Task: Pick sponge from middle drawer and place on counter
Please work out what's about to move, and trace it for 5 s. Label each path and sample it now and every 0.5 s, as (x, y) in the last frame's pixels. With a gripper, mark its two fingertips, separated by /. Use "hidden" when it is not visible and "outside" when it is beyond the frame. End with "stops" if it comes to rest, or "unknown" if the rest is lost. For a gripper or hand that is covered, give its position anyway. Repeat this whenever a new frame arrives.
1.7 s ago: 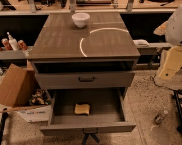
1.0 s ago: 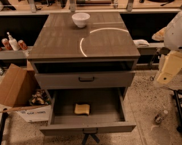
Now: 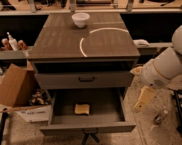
robot gripper: (130, 72)/(135, 111) (124, 82)/(126, 117) (119, 92)/(120, 122) (117, 92)/(117, 121) (115, 93)/(115, 120) (113, 93)/(113, 120) (109, 94)/(107, 120) (107, 94)/(104, 119) (103, 93)/(100, 116) (99, 93)/(94, 115) (96, 94)/(88, 116)

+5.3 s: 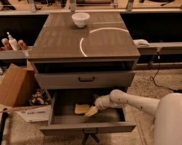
yellow sponge: (82, 109) (82, 109) (82, 109) (82, 109) (82, 109) (82, 109) (82, 108) (82, 108) (82, 108) (84, 104) (88, 104)
robot gripper: (94, 95)/(86, 116) (91, 96)/(81, 116) (88, 97)/(79, 117) (87, 97)/(78, 118) (85, 97)/(76, 118) (84, 100)/(78, 117) (83, 102)/(79, 114) (83, 102)/(79, 113) (83, 102)/(79, 113) (85, 99)/(81, 110) (89, 99)/(85, 110)

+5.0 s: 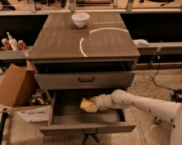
yellow sponge: (88, 104) (89, 105) (95, 106) (102, 106) (105, 106) (109, 102) (114, 92) (115, 89) (117, 78) (118, 69) (115, 59)
robot gripper: (89, 99)/(85, 110) (91, 99)/(87, 111) (96, 101)/(92, 112) (103, 100)/(100, 113) (106, 100)/(102, 113) (109, 95)/(106, 109) (114, 85)/(111, 100) (115, 81)/(112, 97) (116, 70)/(113, 87) (117, 61)/(114, 79) (114, 51)/(111, 68)

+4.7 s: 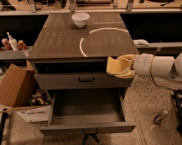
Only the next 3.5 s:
yellow sponge: (119, 66) (113, 56) (107, 45) (104, 39) (101, 34) (98, 37) (96, 43) (97, 43)
robot gripper: (117, 58)/(115, 76) (112, 47)/(109, 65) (107, 37)/(104, 53) (104, 32)/(100, 48) (102, 28)/(97, 42) (103, 25)/(96, 44) (106, 22)/(98, 50) (108, 20)/(100, 53)

